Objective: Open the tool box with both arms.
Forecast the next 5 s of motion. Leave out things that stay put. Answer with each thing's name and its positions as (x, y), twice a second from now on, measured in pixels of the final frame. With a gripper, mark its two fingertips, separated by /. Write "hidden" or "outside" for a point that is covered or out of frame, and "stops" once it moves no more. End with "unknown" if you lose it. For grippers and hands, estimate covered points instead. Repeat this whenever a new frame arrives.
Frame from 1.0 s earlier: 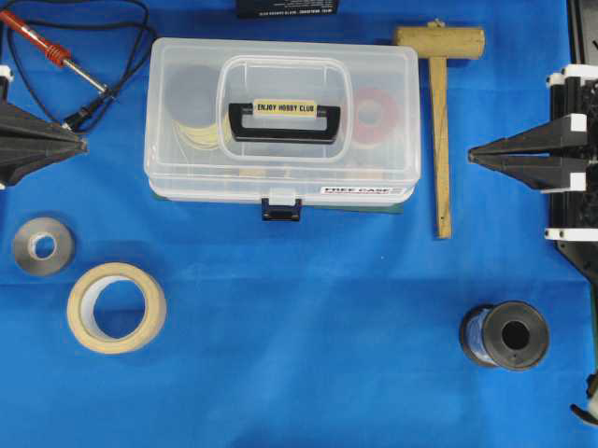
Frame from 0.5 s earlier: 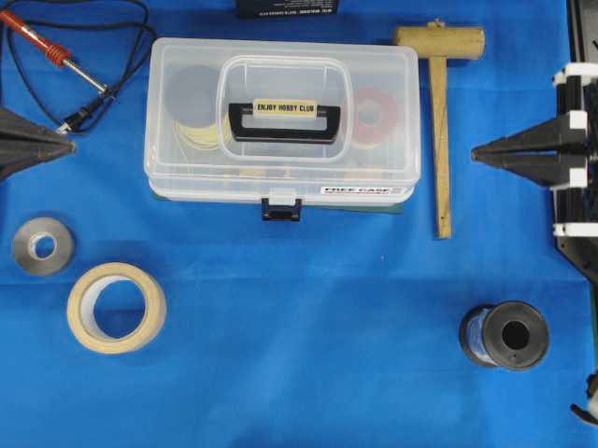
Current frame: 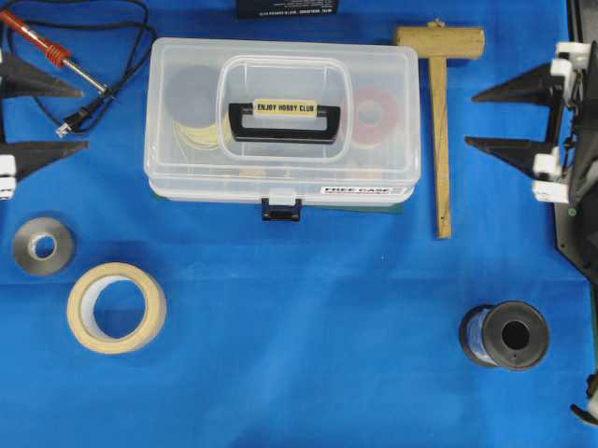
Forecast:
clear plastic tool box lid: (282, 117) (282, 117) (282, 117) (282, 117) (283, 109) (284, 100) (285, 86) (288, 62) (290, 38) (292, 32) (293, 27)
robot's left gripper: (74, 89)/(81, 149) (102, 86)/(114, 150) (132, 85)/(144, 149) (140, 90)/(151, 155) (140, 86)/(151, 152) (125, 58)/(139, 127) (116, 34)/(135, 103) outside/(138, 58) outside/(145, 28) outside/(157, 0) outside
robot's right gripper: (471, 146)/(483, 90) (451, 147)/(470, 90) (420, 145)/(438, 87) (414, 150)/(431, 91) (417, 146)/(433, 86) (431, 132)/(448, 69) (434, 119)/(453, 56) (437, 82)/(463, 21) (441, 40)/outside (444, 5)/outside outside

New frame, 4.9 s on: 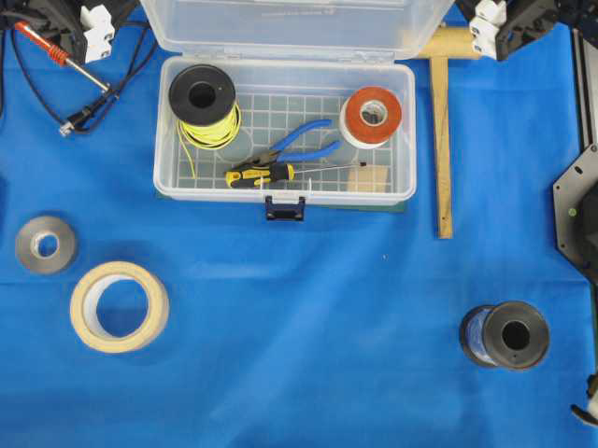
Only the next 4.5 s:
robot's left gripper: outside outside outside outside outside/(117, 56) (113, 87)/(120, 160) (79, 91)/(85, 165) (56, 118)/(55, 189) (59, 132)/(56, 203) (59, 134)/(55, 204)
robot's right gripper: outside outside outside (476, 3)/outside (449, 53)/(482, 4) (423, 176)/(432, 110) (460, 177)/(469, 108) (486, 187)/(493, 121) stops

